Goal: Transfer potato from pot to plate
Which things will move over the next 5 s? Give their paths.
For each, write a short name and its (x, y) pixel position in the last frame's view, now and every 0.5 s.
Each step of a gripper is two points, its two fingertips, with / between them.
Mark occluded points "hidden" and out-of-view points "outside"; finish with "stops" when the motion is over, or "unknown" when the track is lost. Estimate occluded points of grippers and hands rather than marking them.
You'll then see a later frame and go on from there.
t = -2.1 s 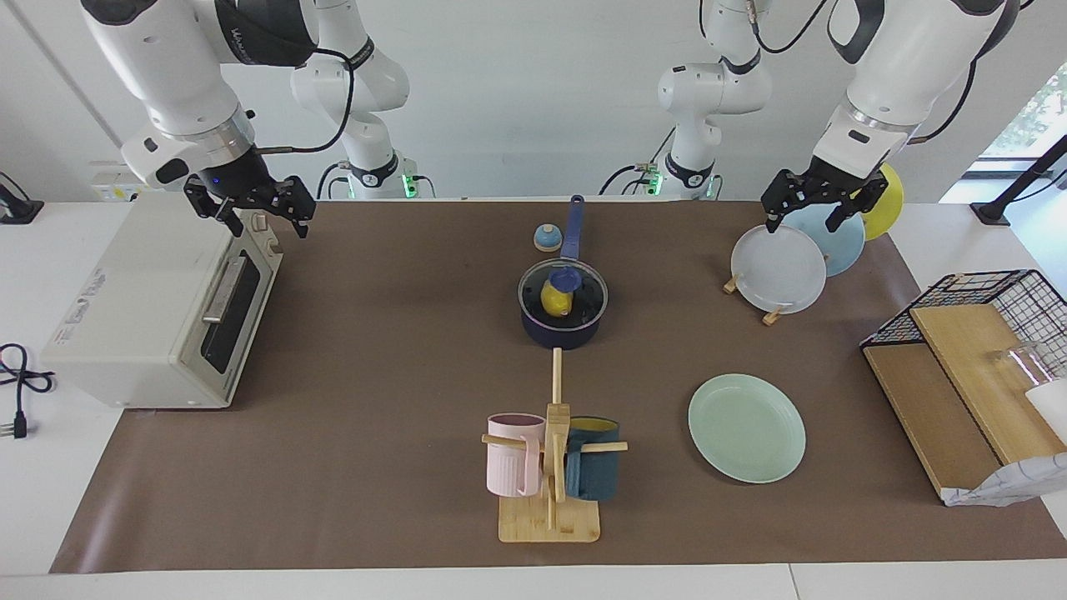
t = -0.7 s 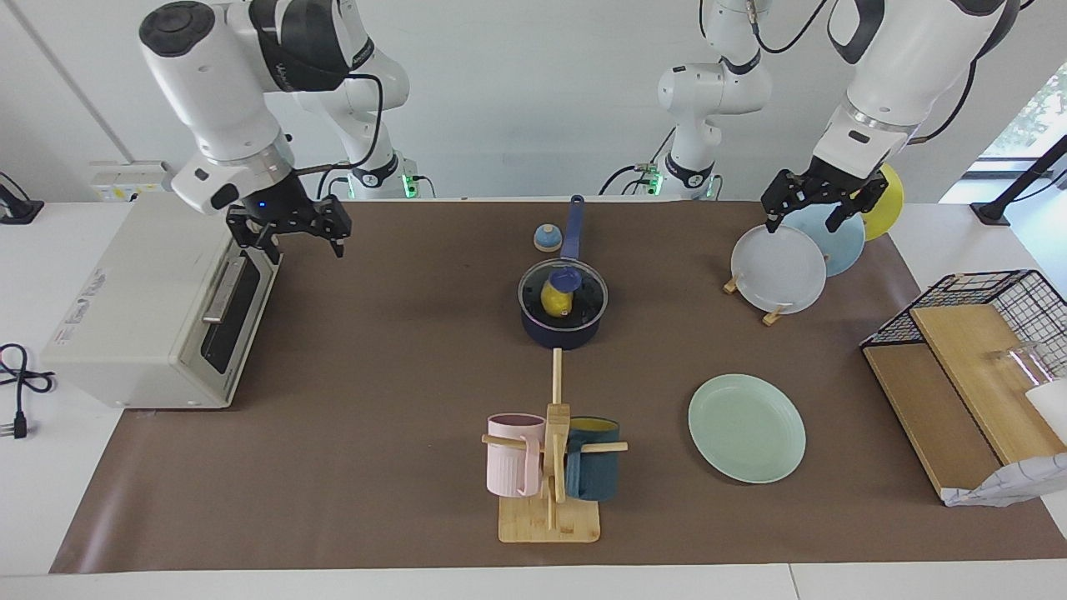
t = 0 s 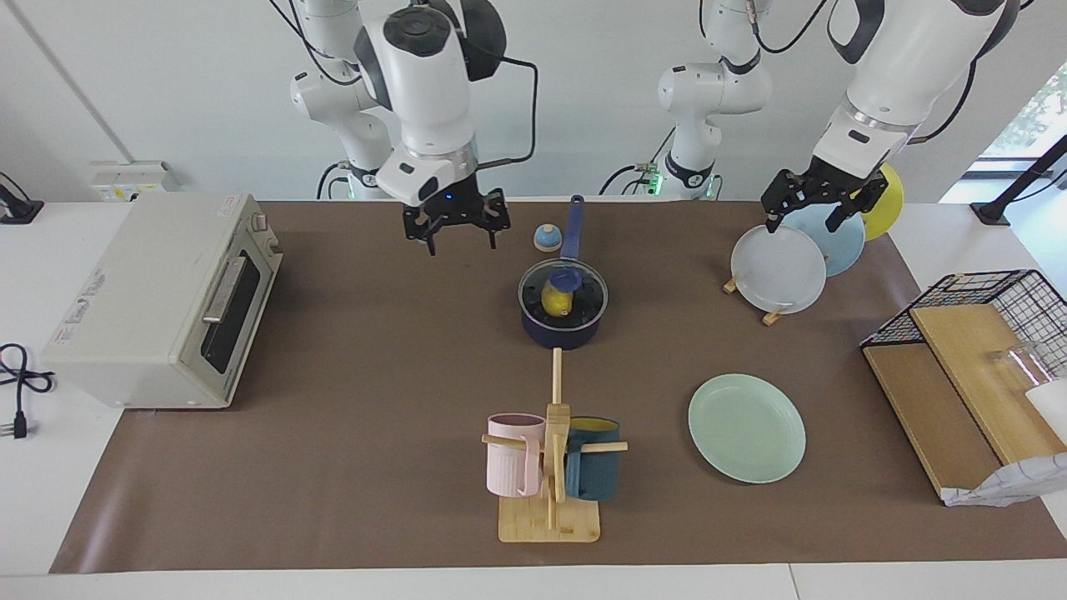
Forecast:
glass lid with blue knob: (563, 293) (563, 293) (563, 293) (563, 293) (563, 293) (562, 293) (548, 297) (479, 326) (388, 356) (350, 357) (342, 353)
robot's left gripper: (774, 229)/(830, 227) (774, 229)/(830, 227) (774, 229)/(830, 227) (774, 229)/(830, 227) (774, 229)/(830, 227) (774, 229)/(830, 227) (774, 229)/(830, 227) (733, 236)/(786, 230) (613, 286)/(659, 275) (575, 308)/(617, 295) (558, 307)/(598, 295)
robot's right gripper: (487, 260)/(540, 254) (539, 270)/(588, 263) (545, 279)/(589, 271) (542, 284)/(583, 277) (547, 285)/(579, 280) (548, 285)/(578, 280) (525, 290)/(558, 285) (446, 327)/(482, 318) (356, 344)/(391, 337) (330, 349)/(364, 344) (322, 345)/(355, 340)

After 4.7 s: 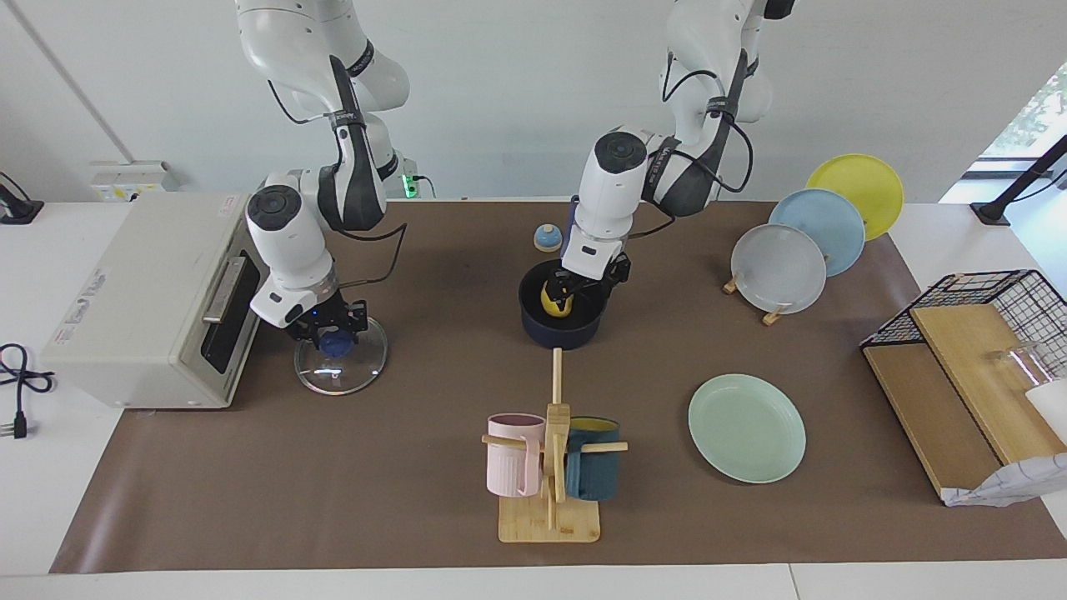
yellow potato: (557, 297) (557, 297) (558, 298) (558, 298) (561, 298) (567, 298) (613, 299) (679, 318) (752, 395) (755, 435) (750, 432)
robot's left gripper: (562, 309)/(603, 296) (551, 305)/(591, 294) (543, 305)/(582, 294) (539, 304)/(578, 292) (543, 305)/(573, 296) (547, 305)/(574, 297) (581, 295)/(610, 284) (678, 318)/(710, 311) (741, 399)/(773, 395) (745, 431)/(777, 429) (736, 431)/(783, 428)
robot's right gripper: (321, 346)/(355, 341) (320, 344)/(357, 339) (292, 328)/(344, 321) (243, 272)/(304, 268) (233, 249)/(293, 248) stops

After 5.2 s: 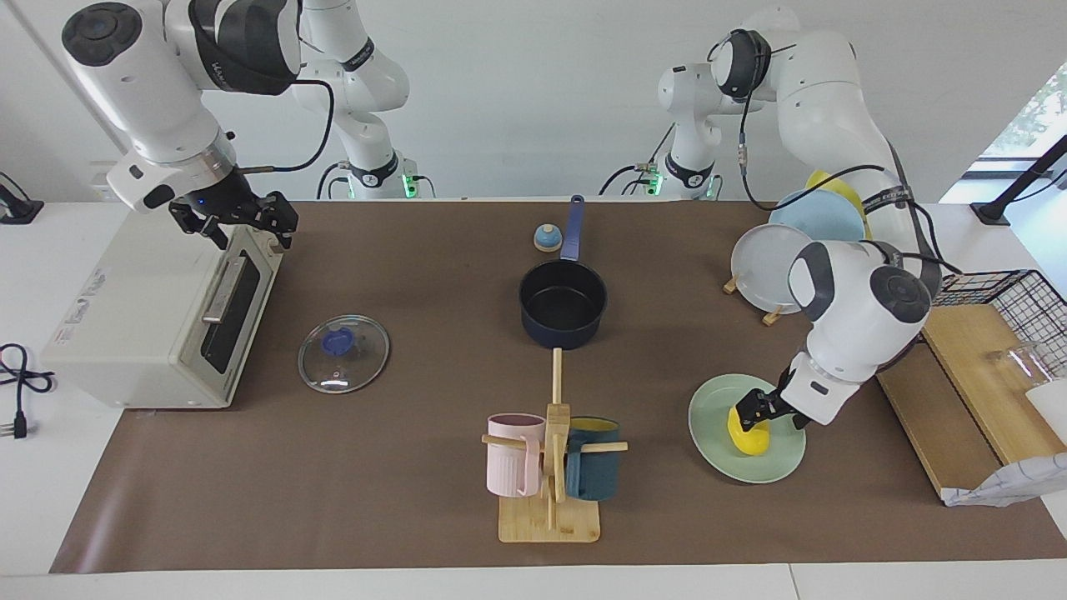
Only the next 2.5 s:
robot's left gripper: (746, 427)/(794, 424) (806, 341)/(861, 337) (802, 252)/(857, 251) (785, 241)/(840, 240) (788, 220)/(843, 220) (786, 219)/(842, 219)

